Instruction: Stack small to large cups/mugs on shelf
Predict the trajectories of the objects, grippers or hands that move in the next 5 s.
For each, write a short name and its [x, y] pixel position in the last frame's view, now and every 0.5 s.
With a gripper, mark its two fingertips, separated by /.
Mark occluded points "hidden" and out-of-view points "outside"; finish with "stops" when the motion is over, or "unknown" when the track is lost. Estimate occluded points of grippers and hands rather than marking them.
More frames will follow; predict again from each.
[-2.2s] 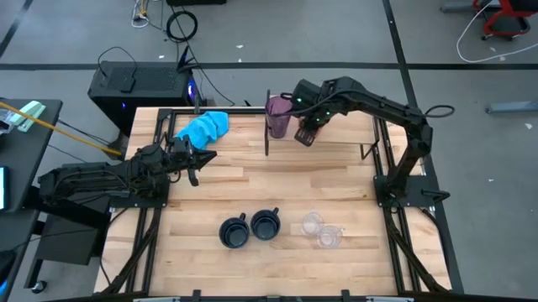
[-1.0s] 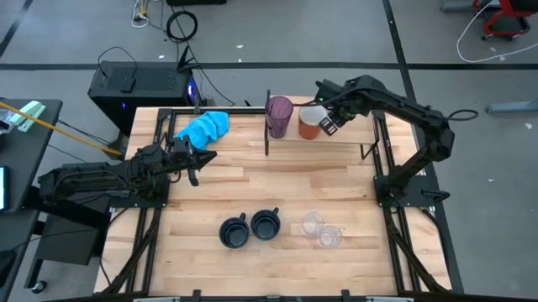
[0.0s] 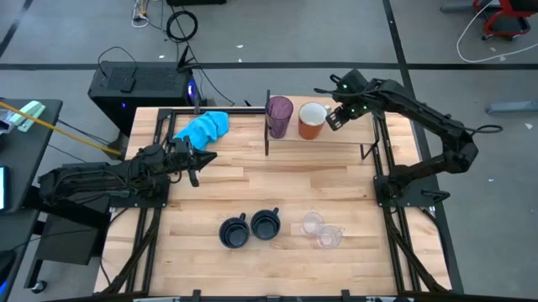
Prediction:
robot's right gripper: [336, 117]/[339, 114] [329, 111]/[333, 109] [326, 108]/[330, 106] [328, 114]/[331, 112] [323, 114]/[326, 112] [321, 114]/[324, 111] [320, 112]/[323, 110] [318, 118]/[321, 116] [317, 117]/[320, 115] [317, 117]/[320, 114] [328, 129]/[331, 126]

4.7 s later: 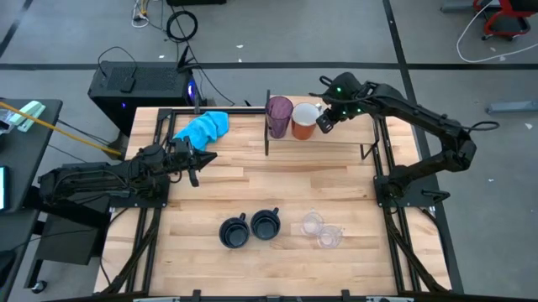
black mug: [266, 225] [266, 225] [266, 225] [266, 225] [266, 225] [266, 225] [265, 225] [267, 222] [277, 210] [286, 198] [305, 182]
robot's left gripper: [216, 155]/[216, 155] [216, 155]/[216, 156] [217, 160]/[217, 160] [217, 165]/[218, 166] stops
robot's right gripper: [322, 118]/[325, 116] [325, 145]/[328, 142] [304, 178]/[305, 174] [280, 222]/[281, 215] [266, 245]/[265, 236] [264, 245]/[264, 234] [270, 244]/[268, 233] [268, 238]/[267, 233] [274, 225]/[274, 224] [286, 209]/[286, 208] [303, 194]/[304, 193]

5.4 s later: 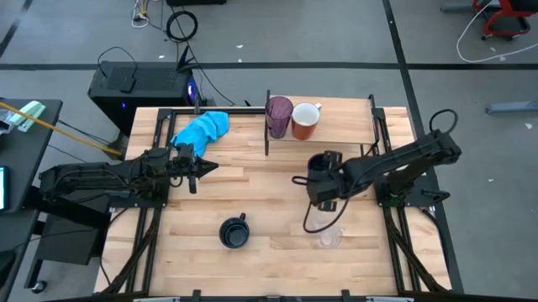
black mug: [321, 169] [326, 151] [335, 137] [336, 126] stops
robot's right gripper: [320, 180]/[320, 178] [328, 164]/[328, 163] [338, 145]/[338, 144] [336, 137]/[336, 136] [333, 137]/[333, 135] [333, 136]/[334, 131] [331, 136]/[332, 128] [328, 137]/[330, 124] [338, 130]/[345, 117] [355, 131]/[364, 124] [359, 133]/[366, 127]

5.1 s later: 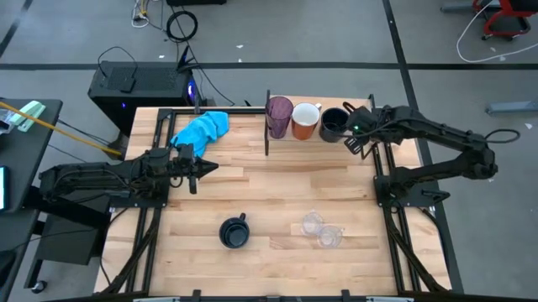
black mug: [334, 125] [334, 125] [334, 125] [334, 125] [334, 125] [334, 125] [333, 123] [332, 120] [333, 116] [333, 113] [334, 110]
robot's right gripper: [358, 132]/[365, 126] [355, 122]/[359, 118] [353, 115]/[356, 113] [353, 113]/[356, 110] [350, 136]/[353, 133] [336, 144]/[339, 142] [336, 138]/[339, 136] [338, 131]/[341, 129] [329, 132]/[332, 130] [333, 123]/[336, 122] [342, 129]/[345, 127]

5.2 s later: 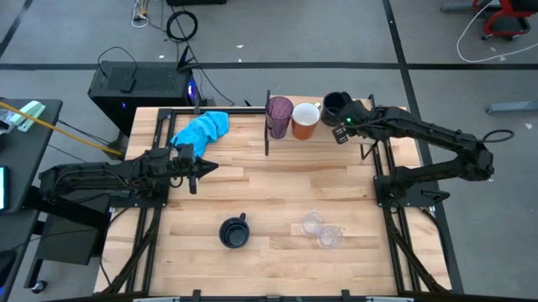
robot's right gripper: [349, 123]/[352, 122] [345, 116]/[348, 114] [343, 118]/[346, 116] [339, 117]/[342, 116] [335, 119]/[338, 117] [340, 127]/[343, 125] [334, 129]/[337, 127] [331, 125]/[338, 121] [329, 122]/[338, 117] [330, 119]/[338, 114] [326, 133]/[333, 128]

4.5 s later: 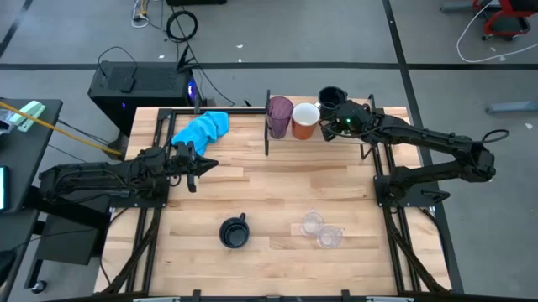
robot's left gripper: [217, 163]/[217, 163] [218, 166]/[218, 166] [216, 182]/[216, 182] [216, 183]/[215, 184] [217, 161]/[217, 162] stops
robot's right gripper: [330, 119]/[338, 114] [326, 133]/[333, 128] [309, 166]/[313, 158] [279, 184]/[281, 174] [268, 189]/[271, 180] [250, 195]/[252, 184] [238, 198]/[241, 188] [230, 205]/[233, 194] [222, 216]/[225, 206] [230, 221]/[232, 210] [238, 220]/[242, 207]

